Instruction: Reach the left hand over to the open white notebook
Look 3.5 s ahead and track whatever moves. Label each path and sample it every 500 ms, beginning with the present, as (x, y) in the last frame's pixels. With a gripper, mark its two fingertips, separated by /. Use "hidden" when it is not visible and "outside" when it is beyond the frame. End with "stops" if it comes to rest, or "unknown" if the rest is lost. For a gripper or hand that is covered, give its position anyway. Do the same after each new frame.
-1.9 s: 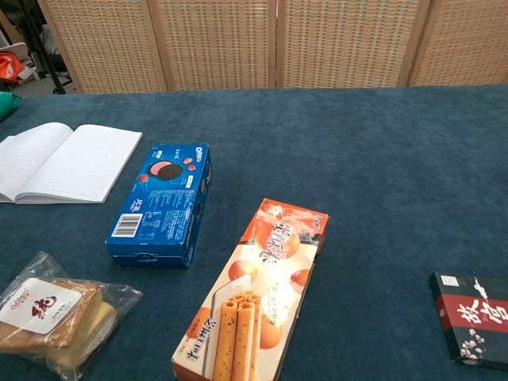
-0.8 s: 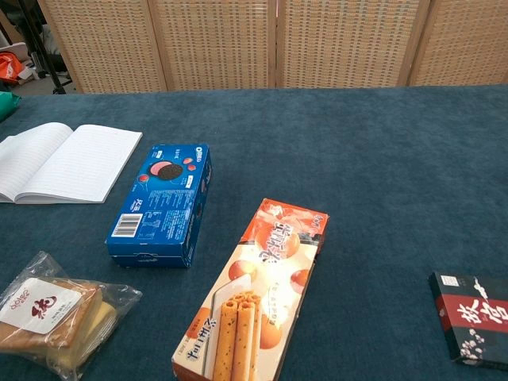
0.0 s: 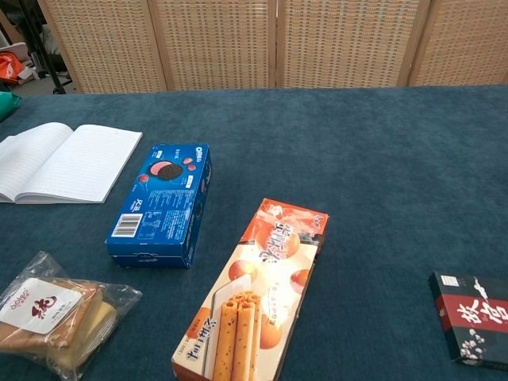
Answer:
open white notebook: (49, 164) (49, 164) (49, 164) (49, 164) (50, 163) (61, 156) (69, 146) (71, 139)
left gripper: outside (2, 136)/(0, 152) (6, 138)/(2, 151) (6, 140)/(3, 147) (8, 140)/(4, 145) (16, 130)/(13, 134) (25, 112)/(22, 116) (30, 98)/(27, 102)

